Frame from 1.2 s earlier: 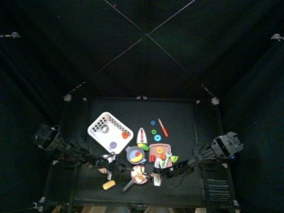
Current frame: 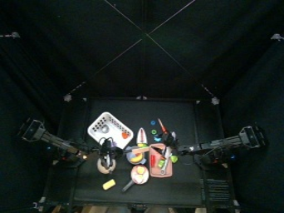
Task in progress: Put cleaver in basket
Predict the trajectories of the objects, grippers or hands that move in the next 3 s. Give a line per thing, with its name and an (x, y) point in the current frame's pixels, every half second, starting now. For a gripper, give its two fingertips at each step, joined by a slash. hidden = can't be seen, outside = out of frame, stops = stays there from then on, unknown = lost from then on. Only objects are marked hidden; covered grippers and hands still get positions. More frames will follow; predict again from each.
white slotted spatula with wooden handle: (127, 152) (121, 148) (114, 143) (108, 140) (106, 140) stops
robot's left gripper: (125, 149)/(125, 154) (121, 138)/(123, 143) (110, 133)/(113, 137) (107, 137)/(109, 140) (103, 137)/(106, 140) (103, 136)/(108, 140) (105, 133)/(110, 138)
robot's right gripper: (152, 148)/(155, 138) (156, 138)/(161, 129) (156, 141)/(160, 132) stops

